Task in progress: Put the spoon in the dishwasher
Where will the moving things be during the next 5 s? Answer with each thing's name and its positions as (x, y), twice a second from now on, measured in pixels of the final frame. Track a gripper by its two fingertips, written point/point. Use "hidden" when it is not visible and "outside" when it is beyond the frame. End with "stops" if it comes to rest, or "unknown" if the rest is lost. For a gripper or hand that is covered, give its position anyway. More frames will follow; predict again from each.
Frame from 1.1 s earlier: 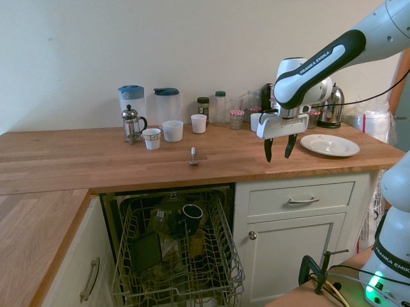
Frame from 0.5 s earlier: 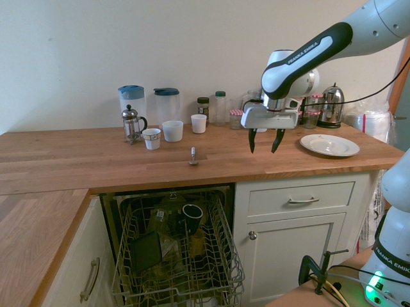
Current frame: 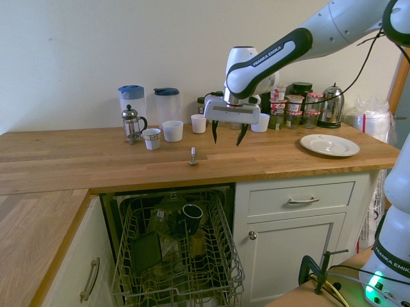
metal spoon with white handle: (193, 157) (193, 157) (193, 157) (193, 157) (193, 157) (193, 157) (194, 156) (195, 156) (202, 148) (207, 152) (209, 166)
robot gripper with black fingers: (215, 144)/(237, 146) (194, 148)/(215, 149) (190, 153)/(210, 154) (187, 159)/(208, 159) (187, 160)/(208, 160) (188, 160)/(205, 160) (191, 160)/(200, 160) (194, 160)/(196, 160) (201, 151)/(204, 151) (205, 156)/(209, 156) (206, 170)/(210, 170)

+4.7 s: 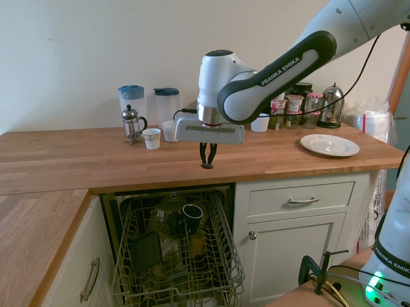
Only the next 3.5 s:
metal spoon with white handle: (208, 160) (210, 169) (211, 195) (211, 223) (211, 249) (206, 262) (201, 275) (197, 286)
robot gripper with black fingers: (205, 164)/(209, 164) (207, 173)/(211, 173) (208, 199)/(212, 199) (209, 226)/(213, 226) (210, 250)/(214, 249) (205, 250)/(216, 248) (201, 251)/(218, 248) (197, 251)/(220, 248)

